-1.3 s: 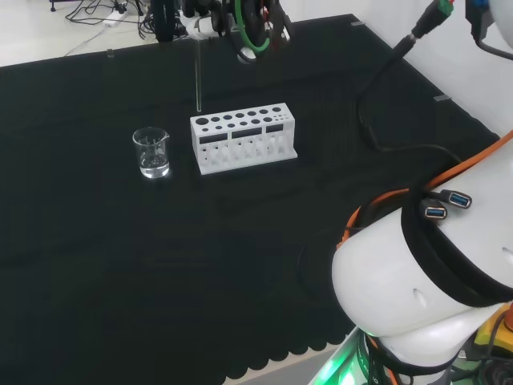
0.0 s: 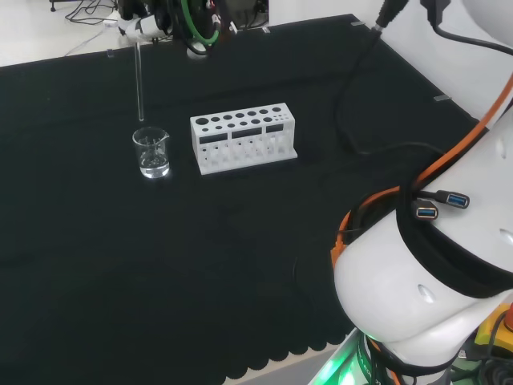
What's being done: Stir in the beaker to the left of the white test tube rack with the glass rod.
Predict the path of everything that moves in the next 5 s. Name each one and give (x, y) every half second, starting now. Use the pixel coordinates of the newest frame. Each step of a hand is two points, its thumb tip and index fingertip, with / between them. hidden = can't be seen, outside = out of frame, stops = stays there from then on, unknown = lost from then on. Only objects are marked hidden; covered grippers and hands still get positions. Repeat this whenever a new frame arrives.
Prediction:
clear glass rod: (139, 75) (136, 79) (146, 76) (145, 84) (145, 92) (145, 99) (157, 113) (155, 124) (153, 119) (149, 116) (143, 118)
five-fingered robot hand: (134, 34)/(128, 37) (132, 38)/(127, 41) (143, 35)/(139, 38) (142, 42)/(139, 46) (142, 49)/(139, 54) (143, 58)/(141, 63) (155, 76)/(152, 79) (153, 89)/(148, 92) (150, 83)/(145, 86) (145, 79)/(141, 83) (139, 82)/(134, 85)

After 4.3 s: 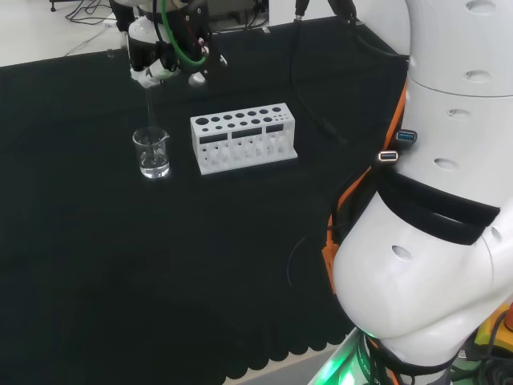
clear glass rod: (151, 115) (145, 117) (140, 119) (143, 115) (149, 113) (153, 118) (138, 119) (137, 114) (150, 113) (154, 117) (139, 120)
five-fingered robot hand: (147, 79)/(143, 83) (141, 81)/(137, 84) (135, 83)/(130, 86) (139, 78)/(134, 81) (146, 75)/(141, 79) (150, 82)/(145, 85) (134, 83)/(129, 86) (130, 77)/(125, 81) (146, 76)/(141, 79) (151, 80)/(146, 84) (135, 84)/(130, 87)

